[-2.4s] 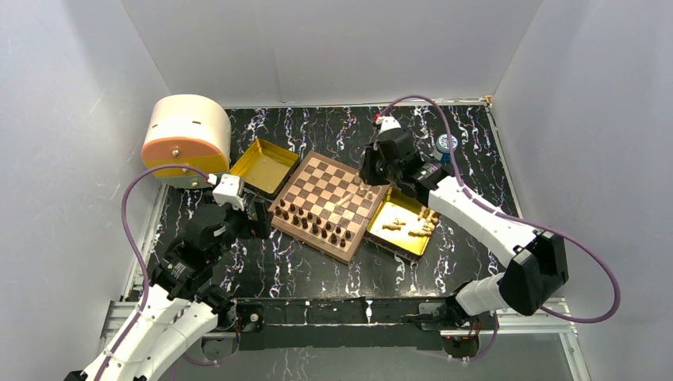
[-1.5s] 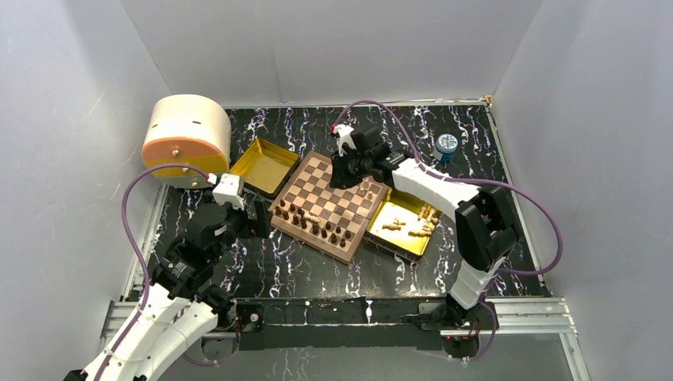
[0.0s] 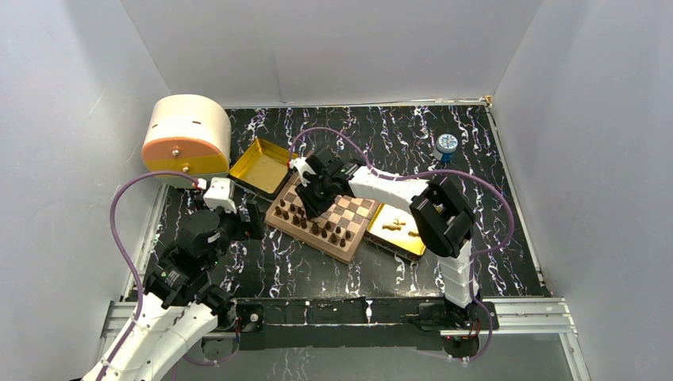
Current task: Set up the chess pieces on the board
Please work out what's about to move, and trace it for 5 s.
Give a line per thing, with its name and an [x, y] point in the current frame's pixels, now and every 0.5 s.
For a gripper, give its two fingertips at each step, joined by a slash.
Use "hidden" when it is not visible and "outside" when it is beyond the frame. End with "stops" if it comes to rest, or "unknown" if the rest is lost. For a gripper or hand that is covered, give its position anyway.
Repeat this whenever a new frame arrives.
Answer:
light wooden chess piece: [312, 219] [312, 219] [313, 217] [315, 208] [319, 196] [321, 188] [318, 183] [315, 184] [322, 187] [337, 190] [343, 188]
dark chess pawn: [310, 216] [310, 216] [311, 214] [314, 205] [318, 195] [322, 190] [318, 185] [313, 184] hidden hidden hidden
robot's left gripper: [231, 207]/[264, 211] [231, 207]/[264, 211] [231, 207]/[264, 211] [234, 206]/[266, 210] [252, 198]/[281, 204] [282, 195]/[302, 204] [303, 181]/[316, 189] [312, 183]/[315, 185] [296, 193]/[299, 193] [282, 239]/[285, 239] [269, 280]/[273, 279]
robot's right gripper: [308, 217]/[312, 212] [308, 219]/[313, 214] [310, 217]/[313, 214] [313, 206]/[315, 203] [319, 195]/[322, 192] [323, 188]/[326, 187] [315, 180]/[318, 180] [313, 180]/[315, 180] [324, 180]/[327, 180] [336, 190]/[339, 189] [344, 189]/[348, 188]

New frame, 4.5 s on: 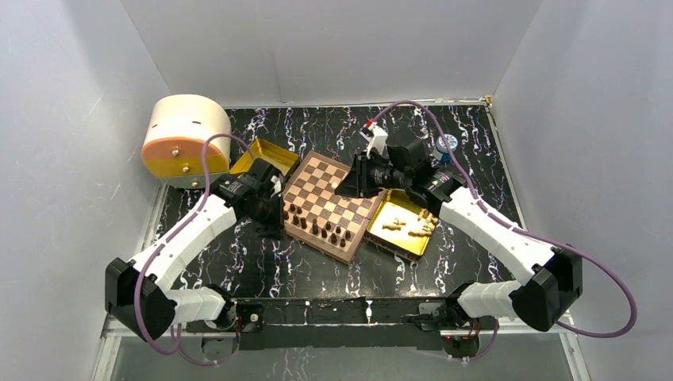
light wooden chess piece: [336, 190] [343, 188] [349, 186] [350, 186] stops
robot's left gripper: [282, 238]/[285, 238] [269, 279]/[273, 279] [261, 294]/[265, 293] [257, 293]/[263, 293] [255, 290]/[262, 289] [251, 291]/[263, 288] [250, 300]/[262, 296] [253, 302]/[263, 300] [256, 301]/[265, 299] [254, 307]/[261, 305] [259, 297]/[263, 296]
robot's right gripper: [336, 190]/[339, 189] [344, 189]/[347, 188] [350, 188]/[353, 187] [351, 188]/[355, 187] stops

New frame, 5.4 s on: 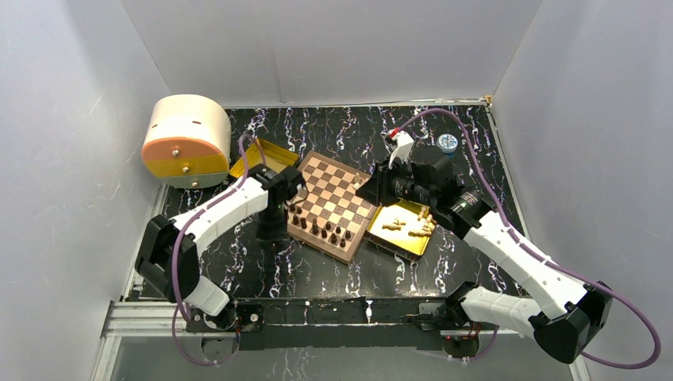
light wooden chess piece: [356, 187] [359, 192] [362, 197] [363, 198] [363, 198] [358, 202] [351, 207] [343, 211] [335, 215] [329, 217] [336, 201]
robot's left gripper: [269, 254]/[273, 254] [297, 211]/[301, 210] [312, 207]/[315, 207] [313, 207]/[317, 206] [313, 204]/[319, 203] [320, 186]/[327, 184] [332, 177]/[339, 178] [325, 187]/[327, 208] [336, 205]/[334, 227] [335, 213]/[334, 218] [333, 200]/[335, 204]
robot's right gripper: [357, 191]/[361, 189] [362, 197]/[366, 196] [365, 200]/[368, 199] [365, 200]/[369, 198] [365, 200]/[369, 198] [364, 201]/[368, 200] [350, 210]/[353, 209] [340, 219]/[342, 217] [335, 218]/[337, 217] [332, 216]/[335, 214] [342, 198]/[347, 193]

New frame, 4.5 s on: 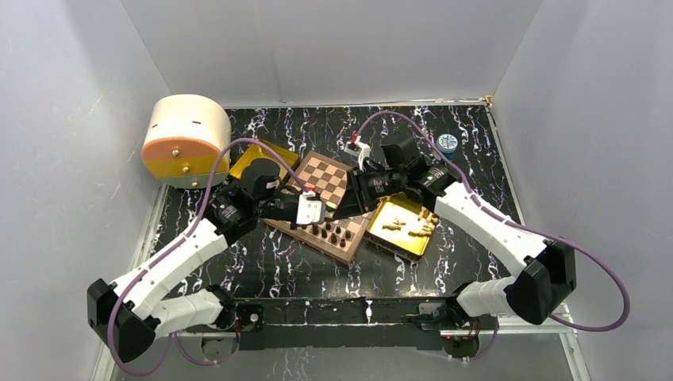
light wooden chess piece: [329, 217] [336, 201] [340, 192] [341, 187] [343, 177] [349, 170] [346, 167] [342, 168] stops
robot's left gripper: [335, 213]/[335, 218] [333, 200]/[335, 205] [340, 191]/[342, 195] [339, 191]/[341, 195] [316, 181]/[337, 202] [266, 182]/[294, 188] [242, 197]/[274, 201] [232, 195]/[265, 200] [227, 194]/[261, 198] stops
robot's right gripper: [332, 216]/[335, 214] [342, 198]/[347, 193] [345, 185]/[354, 176] [348, 183]/[348, 183] [352, 168]/[352, 168] [355, 161]/[355, 161] [349, 160]/[349, 160] [345, 160]/[345, 160] stops

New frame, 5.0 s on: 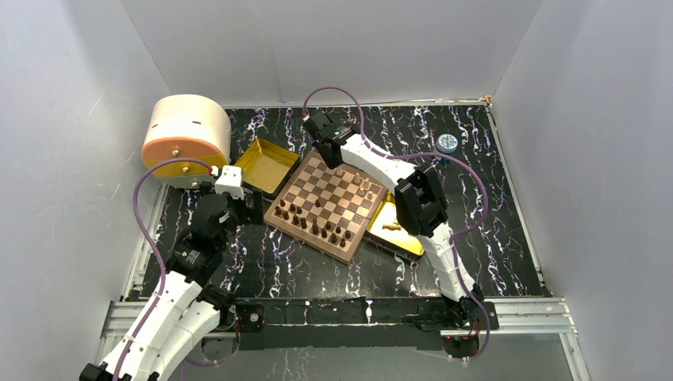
robot's left gripper: [226, 194]/[260, 198] [227, 194]/[261, 198] [226, 194]/[261, 198] [215, 197]/[250, 199] [200, 198]/[236, 196] stops
robot's right gripper: [340, 162]/[340, 162] [337, 163]/[341, 161] [333, 165]/[343, 160] [322, 170]/[329, 166] [313, 198]/[317, 197] [312, 216]/[318, 214] stops

